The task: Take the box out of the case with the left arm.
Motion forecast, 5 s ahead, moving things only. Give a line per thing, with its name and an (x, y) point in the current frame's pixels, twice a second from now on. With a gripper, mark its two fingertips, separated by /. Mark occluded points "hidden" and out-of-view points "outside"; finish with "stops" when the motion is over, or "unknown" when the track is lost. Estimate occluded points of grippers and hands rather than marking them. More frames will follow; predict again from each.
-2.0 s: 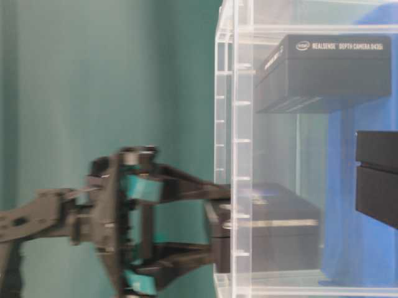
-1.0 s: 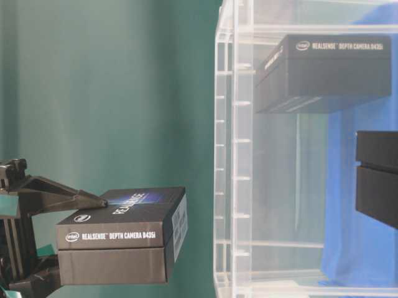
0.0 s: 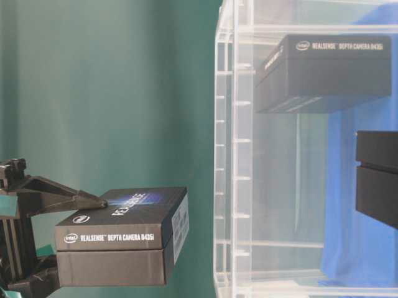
black RealSense camera box: (122, 237) (122, 237) (120, 237) (102, 261) (99, 282) (194, 292) (303, 294) (382, 293) (382, 295) hidden (382, 295)
robot's left gripper: (106, 252)/(101, 207) (106, 252)/(102, 207) (105, 252)/(100, 206) (79, 291)/(74, 231) outside/(32, 284) outside/(117, 268) outside outside outside outside outside/(330, 297)

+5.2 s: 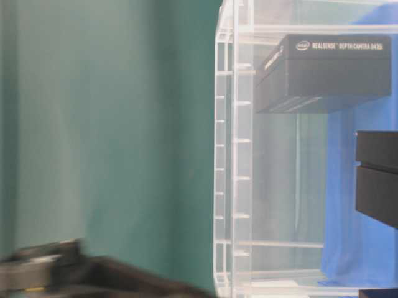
robot's left gripper: outside/(223, 295) outside/(105, 296) outside outside outside outside outside outside/(140, 254) (150, 209)/(140, 136) (174, 153)/(163, 79) (199, 115)/(187, 40)

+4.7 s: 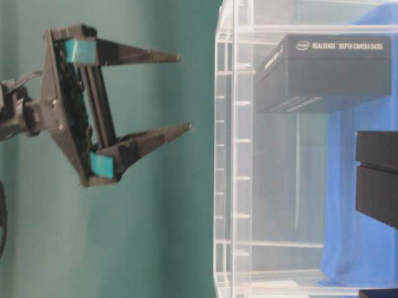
robot's left gripper: (188, 130)/(176, 55) (200, 116)/(189, 41) (199, 117)/(188, 42) (199, 118)/(188, 42) (200, 118)/(189, 43) (217, 120)/(208, 45) (243, 117)/(236, 45) (263, 117)/(257, 46) (289, 115)/(285, 44) (304, 119)/(300, 47) (303, 105)/(300, 57)

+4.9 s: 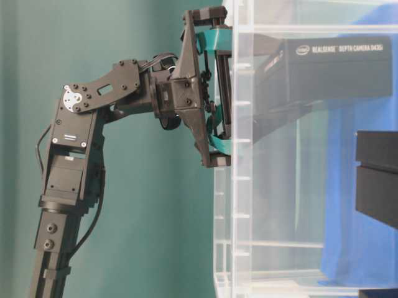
black RealSense camera box: (322, 73) (320, 73) (260, 79) (200, 86) (151, 90) (151, 89) (151, 88) (151, 88) (151, 87) (150, 85) (128, 52)
robot's left gripper: (304, 106)/(301, 58) (303, 105)/(300, 57) (256, 121)/(255, 73) (161, 116)/(155, 67) (146, 117)/(140, 69) (145, 115)/(138, 66) (145, 115)/(138, 66) (145, 115)/(139, 66) (144, 115)/(138, 66) (145, 114)/(139, 65) (126, 91)/(115, 22)

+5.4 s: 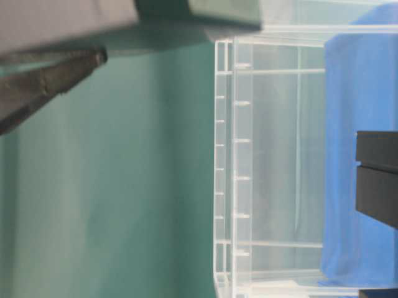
black RealSense camera box: (106, 9) (127, 6) (318, 15) (377, 42) (385, 48) (389, 52) (389, 36) stops
robot's left gripper: (98, 54)/outside (138, 59)/outside (304, 79)/outside outside outside outside outside (293, 98)/outside (258, 114)/outside (211, 280)/(185, 138) outside

